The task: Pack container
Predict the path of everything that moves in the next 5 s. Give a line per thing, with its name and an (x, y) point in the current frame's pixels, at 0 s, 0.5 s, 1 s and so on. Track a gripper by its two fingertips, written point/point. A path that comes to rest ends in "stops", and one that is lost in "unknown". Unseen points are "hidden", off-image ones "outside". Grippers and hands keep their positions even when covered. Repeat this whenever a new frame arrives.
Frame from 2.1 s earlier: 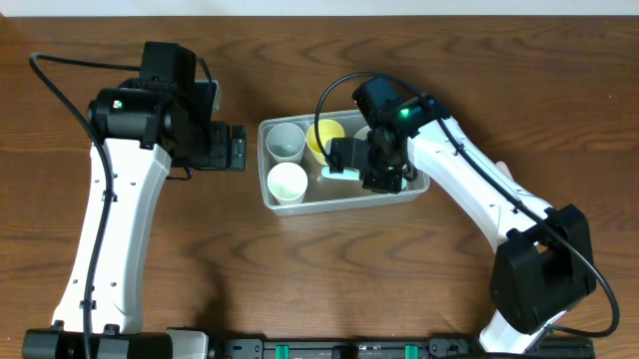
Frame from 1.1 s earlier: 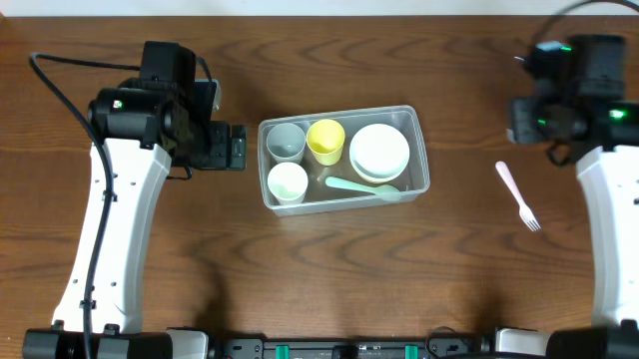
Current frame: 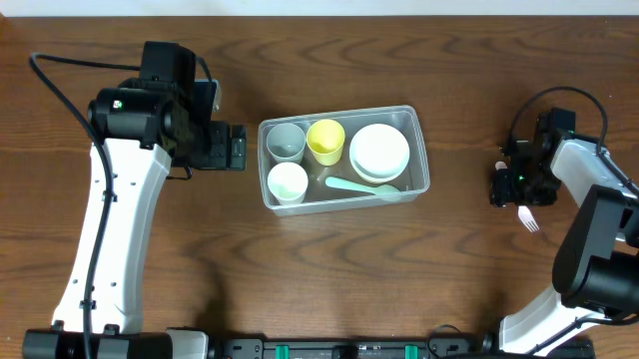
pale pink plastic fork: (518, 196) (512, 197) (508, 197) (459, 180) (389, 156) (362, 183) (354, 201) stops
robot's left gripper: (188, 153)/(242, 156) (188, 153)/(242, 156) (188, 153)/(242, 156) (188, 153)/(242, 156) (188, 154)/(242, 156) (188, 153)/(242, 156) (188, 153)/(242, 155) (202, 126)/(256, 133) (203, 107)/(259, 115) (186, 131)/(245, 138) (167, 212)/(227, 217)
robot's right gripper: (493, 201)/(522, 201) (501, 200)/(513, 200) (505, 200)/(509, 199) (496, 164)/(500, 163) (389, 150)/(390, 146) (368, 179)/(371, 164) (365, 191)/(376, 155) (400, 116)/(446, 94) (441, 100)/(492, 90) (472, 94)/(533, 95) (482, 191)/(539, 199)

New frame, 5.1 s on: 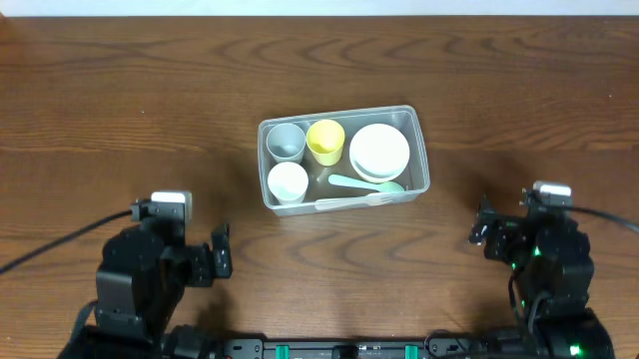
robot's left gripper: (166, 218)/(226, 222) (166, 222)/(226, 226) (166, 222)/(226, 226) (166, 222)/(226, 226) (166, 223)/(226, 226) (166, 223)/(226, 226) (166, 223)/(226, 226) (155, 246)/(214, 245) (164, 216)/(218, 212) (163, 204)/(218, 201) (165, 204)/(219, 201)
robot's right gripper: (483, 197)/(539, 205) (481, 207)/(537, 216) (478, 227)/(534, 235) (472, 232)/(525, 237) (459, 199)/(512, 197) stops

